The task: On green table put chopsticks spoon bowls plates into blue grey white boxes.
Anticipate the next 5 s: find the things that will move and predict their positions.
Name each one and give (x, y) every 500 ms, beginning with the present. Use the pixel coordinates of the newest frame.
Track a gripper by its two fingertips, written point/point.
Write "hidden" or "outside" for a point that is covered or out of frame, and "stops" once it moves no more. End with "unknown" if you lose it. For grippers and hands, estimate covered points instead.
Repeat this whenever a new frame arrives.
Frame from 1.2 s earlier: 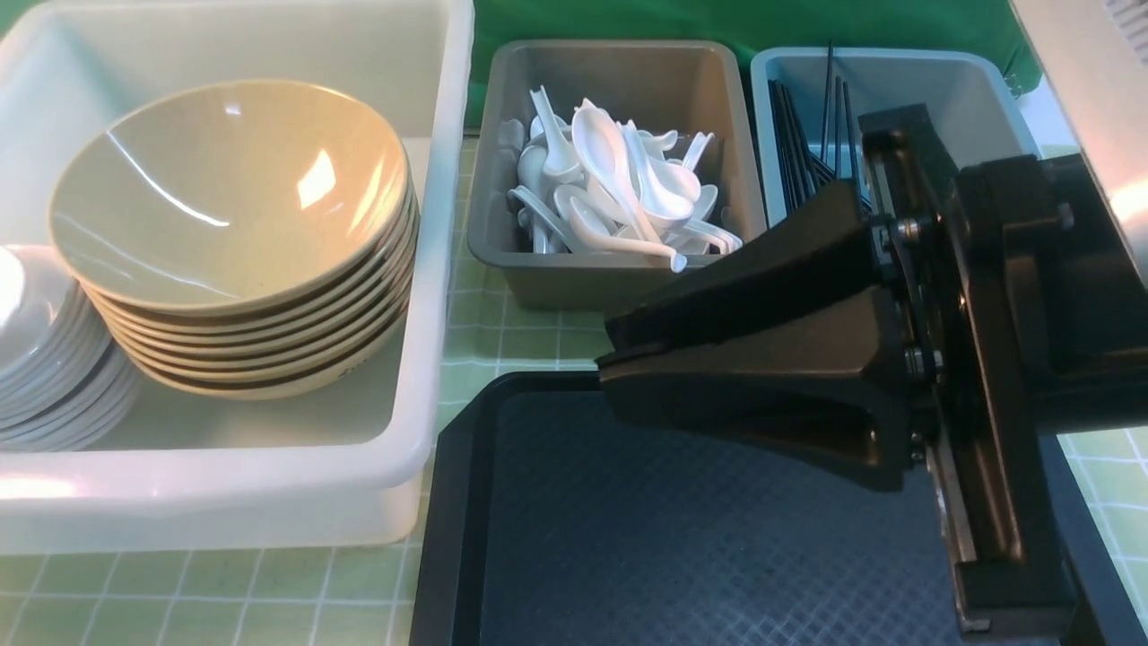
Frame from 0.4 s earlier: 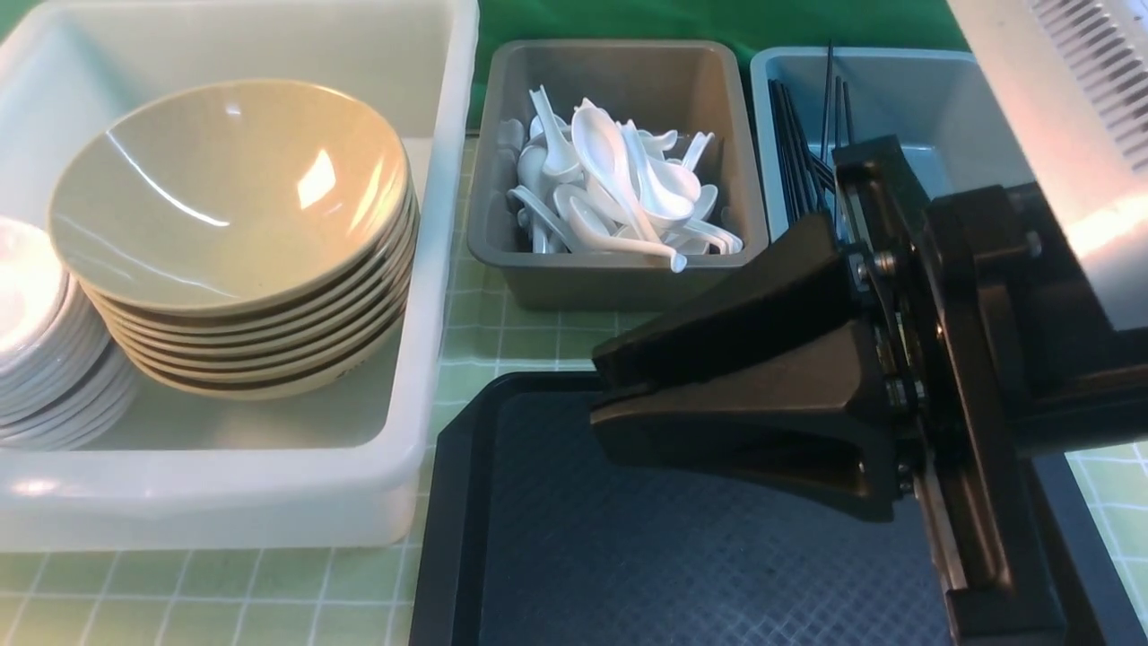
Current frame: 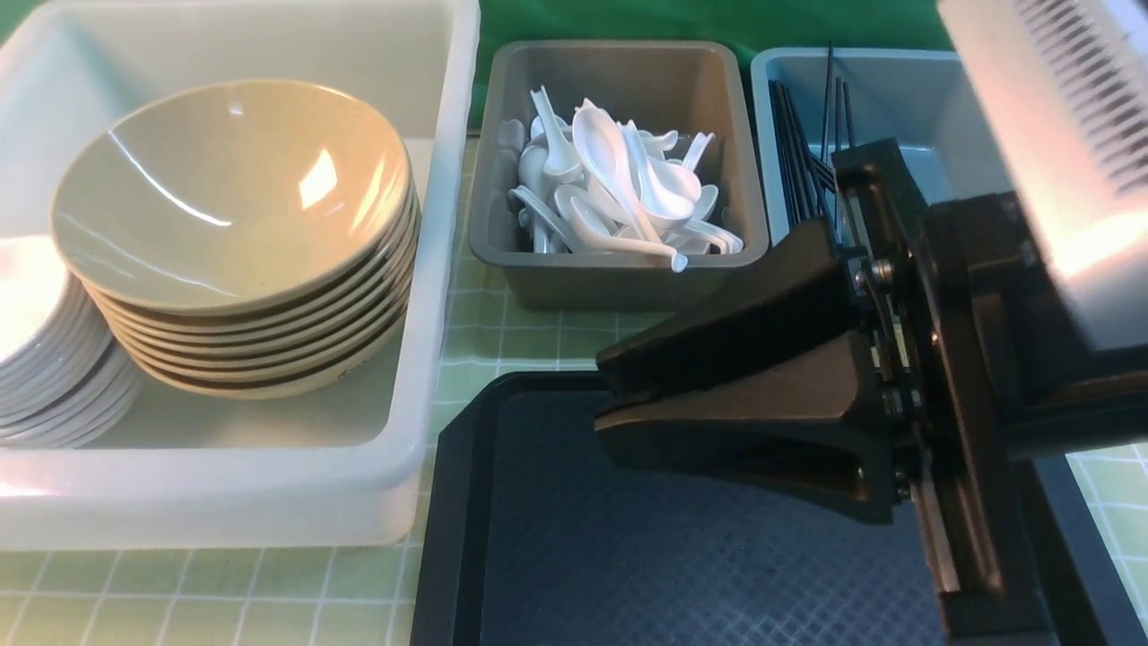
robot's left gripper: outside (236, 116)/(265, 123) (251, 232)/(251, 232) (236, 563)/(236, 563) (244, 612)/(245, 612) (236, 607)/(236, 607) outside (88, 583)/(88, 583) stops
robot's right gripper: (614, 415)/(616, 363) (853, 253)/(876, 233) outside outside outside outside outside outside outside outside outside

